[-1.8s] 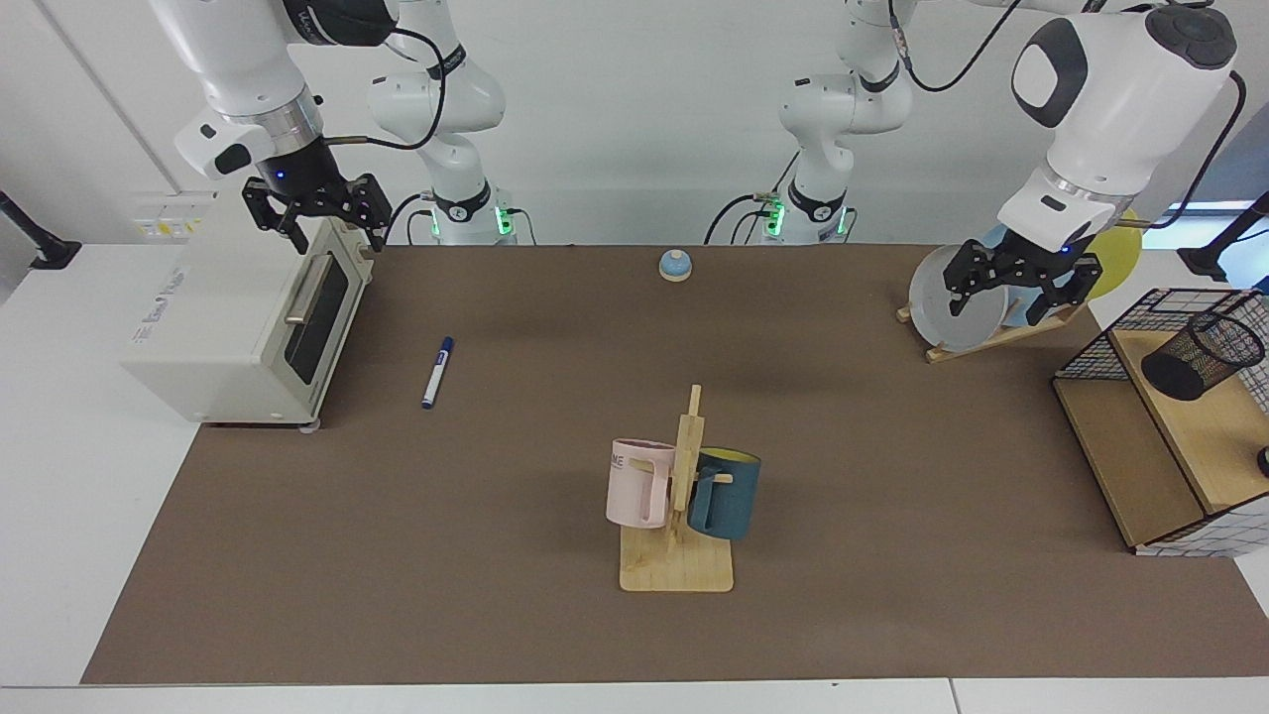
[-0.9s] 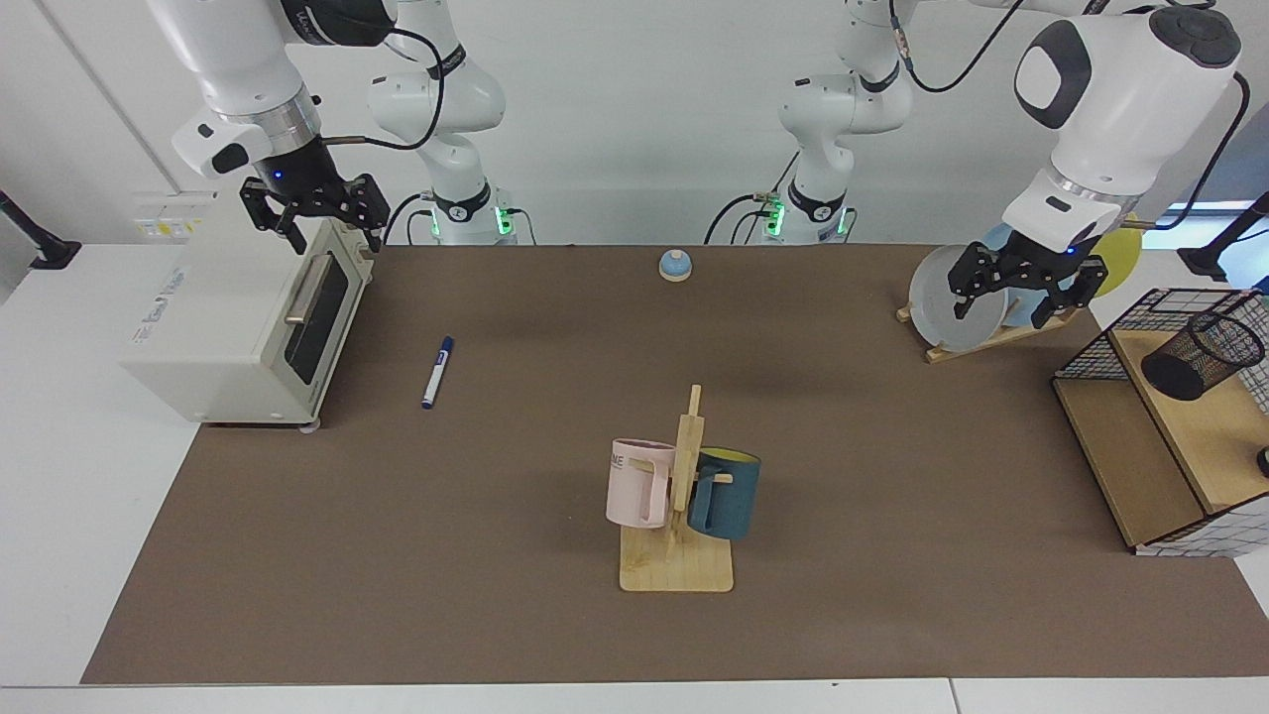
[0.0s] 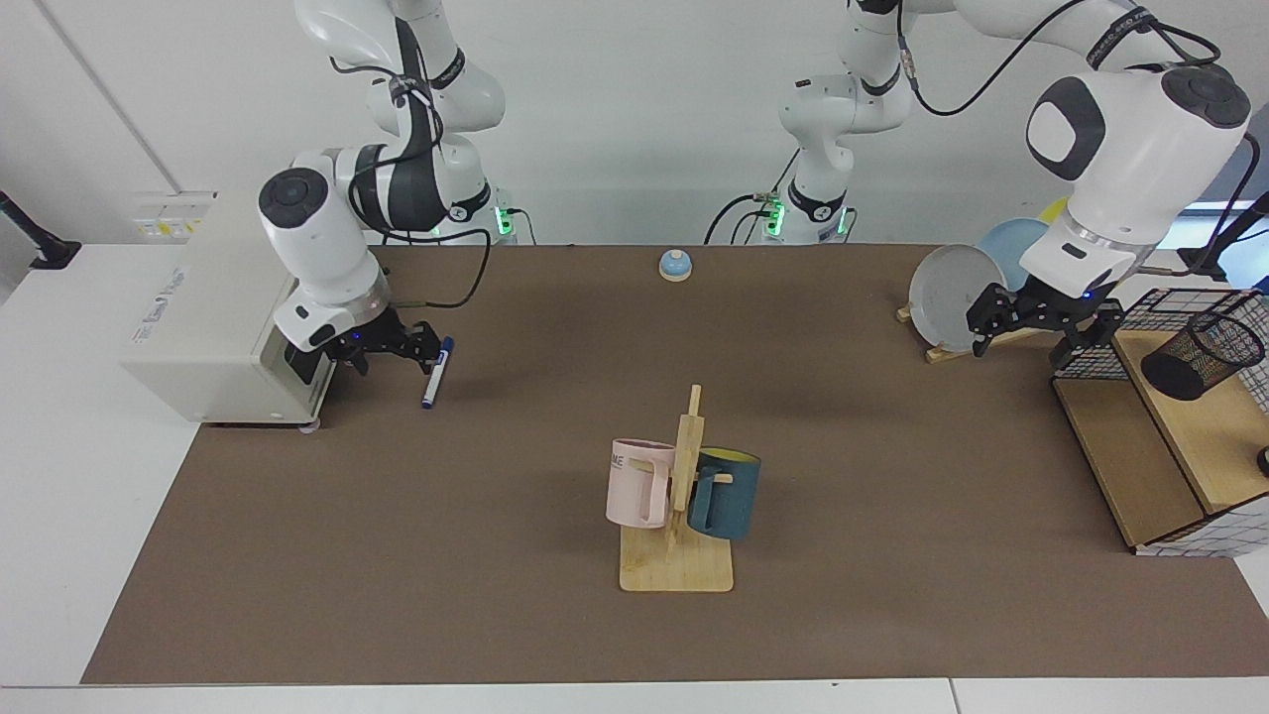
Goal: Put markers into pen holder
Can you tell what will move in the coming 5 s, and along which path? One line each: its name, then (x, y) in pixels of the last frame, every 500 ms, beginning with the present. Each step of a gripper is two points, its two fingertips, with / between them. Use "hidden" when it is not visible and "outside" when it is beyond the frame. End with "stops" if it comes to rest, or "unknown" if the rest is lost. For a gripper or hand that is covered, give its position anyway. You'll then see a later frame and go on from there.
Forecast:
white marker with blue cap: (436, 373) (436, 373) (436, 373) (436, 373) (485, 362) (541, 354) (621, 338) (699, 319) (740, 309) stops
robot's left gripper: (979, 354)/(1052, 364) (965, 378)/(1034, 388) (959, 372)/(1027, 396) (960, 365)/(1021, 403) (962, 363)/(1013, 409) (924, 337)/(955, 391) (844, 288)/(878, 339) (781, 279)/(823, 324) (767, 272)/(811, 313) (754, 275)/(792, 312) (752, 287)/(764, 300)
robot's right gripper: (369, 373)/(428, 372) (394, 385)/(446, 386) (402, 390)/(450, 392) (420, 394)/(436, 395) (448, 392)/(457, 394) (560, 375)/(567, 381) (645, 345)/(649, 353) (706, 326)/(710, 334) stops

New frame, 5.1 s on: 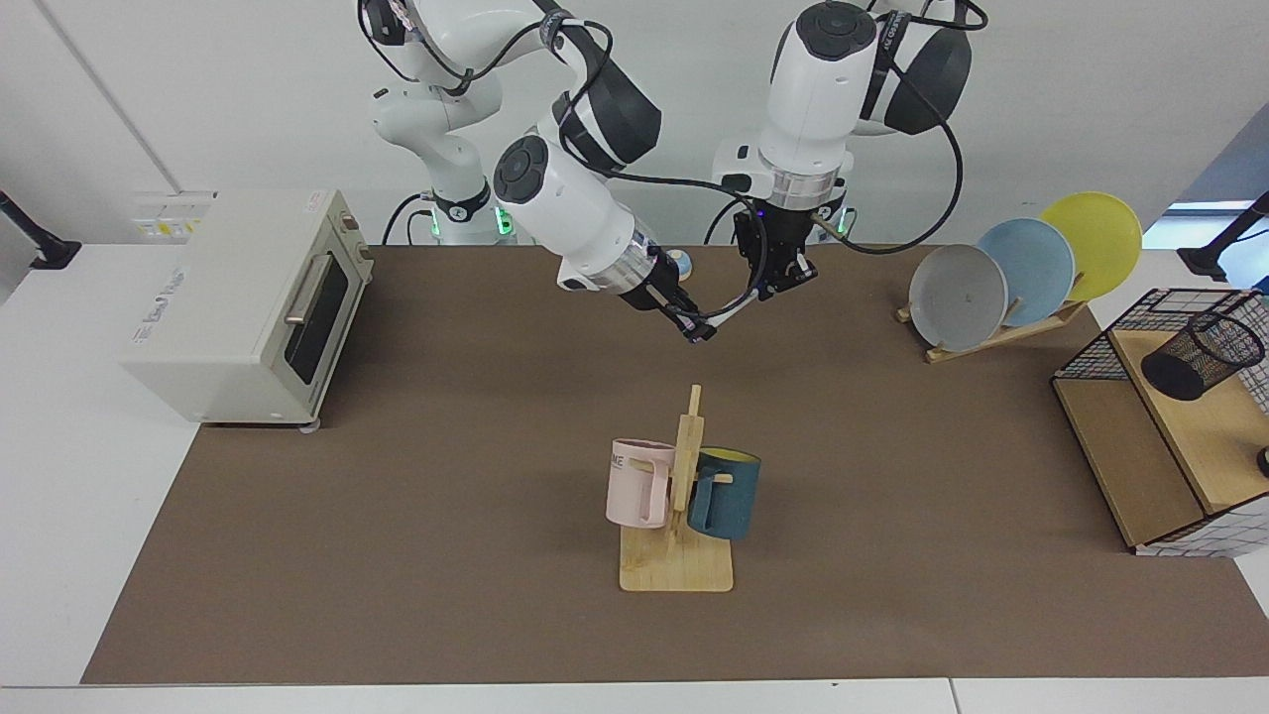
white marker with blue cap: (738, 307) (751, 310) (866, 324) (1021, 318) (1159, 307) (1257, 309) (1262, 331) (1232, 337) (1204, 342) stops
robot's left gripper: (753, 289)/(760, 297) (766, 290)/(775, 299) (896, 298)/(906, 306) (1069, 282)/(1079, 291) (1238, 247)/(1249, 257) outside outside outside (1119, 309)/(1181, 351) (1006, 342)/(1073, 362) (948, 345)/(1018, 353)
robot's right gripper: (704, 327)/(709, 334) (683, 319)/(699, 336) (544, 290)/(597, 309) (391, 316)/(459, 317) (335, 268)/(408, 266) (326, 263)/(398, 262) stops

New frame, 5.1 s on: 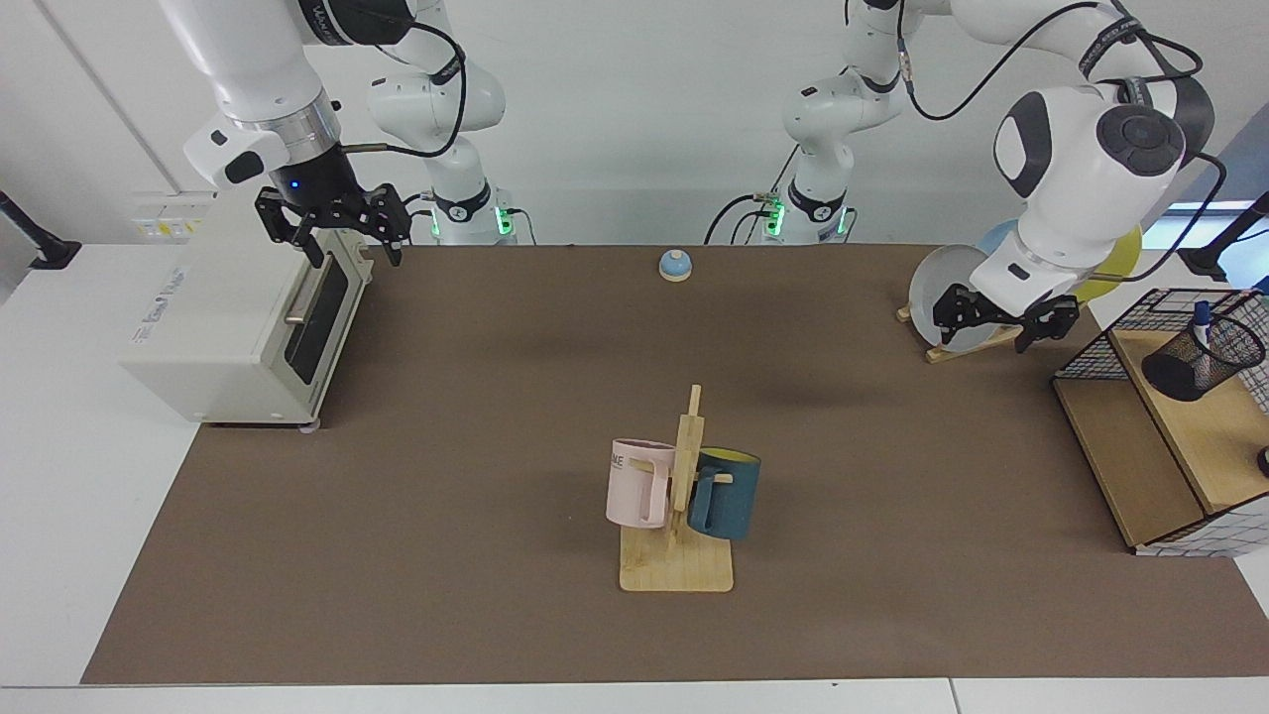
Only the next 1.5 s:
robot's left gripper: (947, 341)/(1016, 348) (933, 290)/(1003, 296) (952, 293)/(1019, 298) (957, 302)/(1025, 307)

